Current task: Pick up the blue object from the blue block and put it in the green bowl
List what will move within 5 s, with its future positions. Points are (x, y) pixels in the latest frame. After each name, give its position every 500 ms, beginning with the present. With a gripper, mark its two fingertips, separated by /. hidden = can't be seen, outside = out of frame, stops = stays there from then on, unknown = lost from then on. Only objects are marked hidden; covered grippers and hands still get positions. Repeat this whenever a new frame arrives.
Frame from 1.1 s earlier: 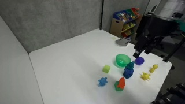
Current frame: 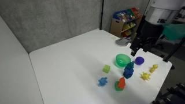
teal animal toy: (130, 66) (130, 66) (130, 66) (130, 66) (130, 66) (130, 65) (128, 62) (127, 58) (125, 56) (125, 58) (125, 60)
gripper: (145, 52)/(133, 56) (144, 52)/(133, 54) (141, 57)/(131, 59) (139, 62)/(129, 64) (137, 63)/(127, 65) (134, 64)/(129, 65) (131, 56)/(128, 57) (128, 53)/(125, 53) (127, 57)/(124, 57) (130, 56)/(121, 56) (131, 52)/(120, 53)

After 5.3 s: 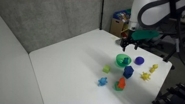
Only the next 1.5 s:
gripper: (135, 50)/(124, 51) (150, 41)/(138, 44) (170, 27)/(160, 32) (177, 16)/(173, 19)

